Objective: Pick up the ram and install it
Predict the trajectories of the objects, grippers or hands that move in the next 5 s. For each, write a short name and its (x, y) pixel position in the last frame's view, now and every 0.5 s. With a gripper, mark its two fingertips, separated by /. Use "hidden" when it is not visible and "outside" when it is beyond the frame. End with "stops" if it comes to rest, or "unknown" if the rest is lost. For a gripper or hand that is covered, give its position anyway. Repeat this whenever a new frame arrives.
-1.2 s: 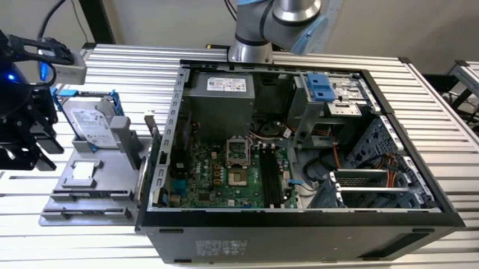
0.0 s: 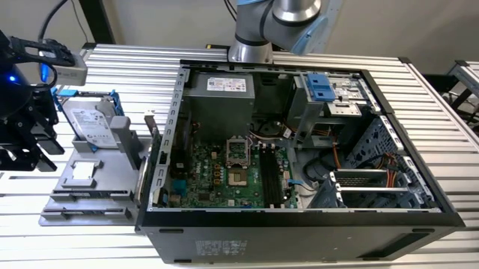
gripper: (59, 132)/(35, 182) (60, 134)/(37, 184) (62, 138)/(40, 187) (66, 141)/(45, 191) (70, 145)/(50, 194) (72, 148)/(52, 196) (72, 148)/(53, 197) (74, 153)/(55, 201) (75, 158)/(57, 207) (77, 163)/(59, 212) (78, 167)/(60, 216)

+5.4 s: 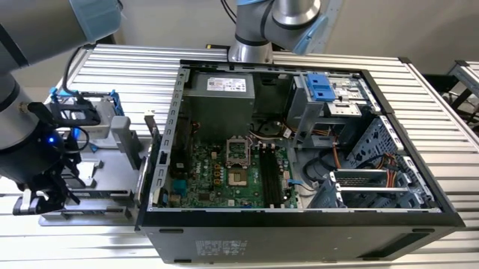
gripper: (79, 169)/(62, 218) (81, 173)/(64, 222) (83, 176)/(66, 224) (84, 180)/(68, 228) (86, 182)/(71, 230) (88, 184)/(73, 232) (89, 185)/(73, 233) (89, 185)/(73, 233) (84, 210)/(84, 210) stops

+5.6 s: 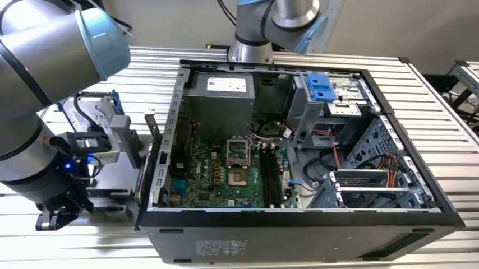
RAM stick: (85, 210) (82, 208) (79, 205) (77, 202) (74, 200) (72, 198) (71, 196) (70, 195) (68, 192) (66, 189) (63, 186)
gripper: (84, 210)/(84, 210) (82, 207)/(82, 207) (79, 204)/(79, 204) (77, 202)/(77, 202) (75, 199)/(75, 199) (73, 197)/(73, 197) (72, 196)/(72, 196) (71, 195)/(71, 195) (69, 192)/(69, 192) (67, 190)/(67, 190) (63, 185)/(63, 185)

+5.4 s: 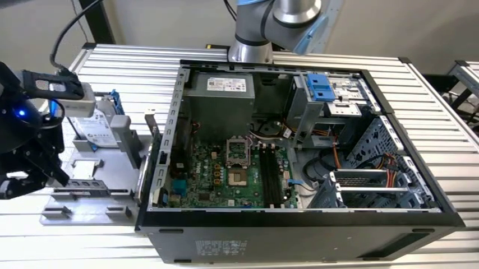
RAM stick: (61, 184) (56, 176) (50, 167) (45, 160) (42, 154) (40, 149) (40, 145) (49, 145) (57, 146) (59, 145) (62, 145)
gripper: (59, 181)/(59, 181) (52, 173)/(52, 173) (44, 164)/(44, 164) (35, 154)/(35, 154) (25, 143)/(25, 143) (23, 140)/(23, 140) (31, 140)/(31, 140) (43, 140)/(43, 140) (49, 140)/(49, 140) (51, 140)/(51, 140) (54, 140)/(54, 140)

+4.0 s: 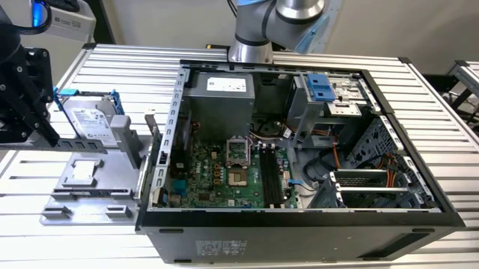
RAM stick: (57, 146) (59, 145) (62, 145) (65, 145) (69, 144) (80, 144) (90, 143) (101, 143) (112, 142) (121, 141) (131, 140)
gripper: (49, 140)/(49, 140) (51, 140)/(51, 140) (54, 140)/(54, 140) (55, 140)/(55, 140) (62, 140)/(62, 140) (74, 140)/(74, 140) (86, 140)/(86, 140) (100, 140)/(100, 140) (112, 138)/(112, 138) (122, 137)/(122, 137) (134, 136)/(134, 136)

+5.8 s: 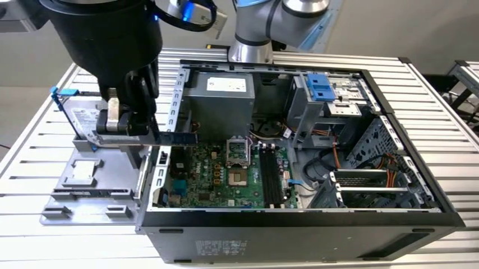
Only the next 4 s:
RAM stick: (147, 139) (160, 138) (173, 137) (185, 136) (195, 135) (206, 134) (216, 133) (226, 132) (234, 132)
gripper: (153, 134)/(153, 134) (165, 134)/(165, 134) (177, 133)/(177, 133) (188, 132)/(188, 132) (198, 131)/(198, 131) (209, 130)/(209, 130) (220, 130)/(220, 130) (230, 129)/(230, 129) (239, 129)/(239, 129)

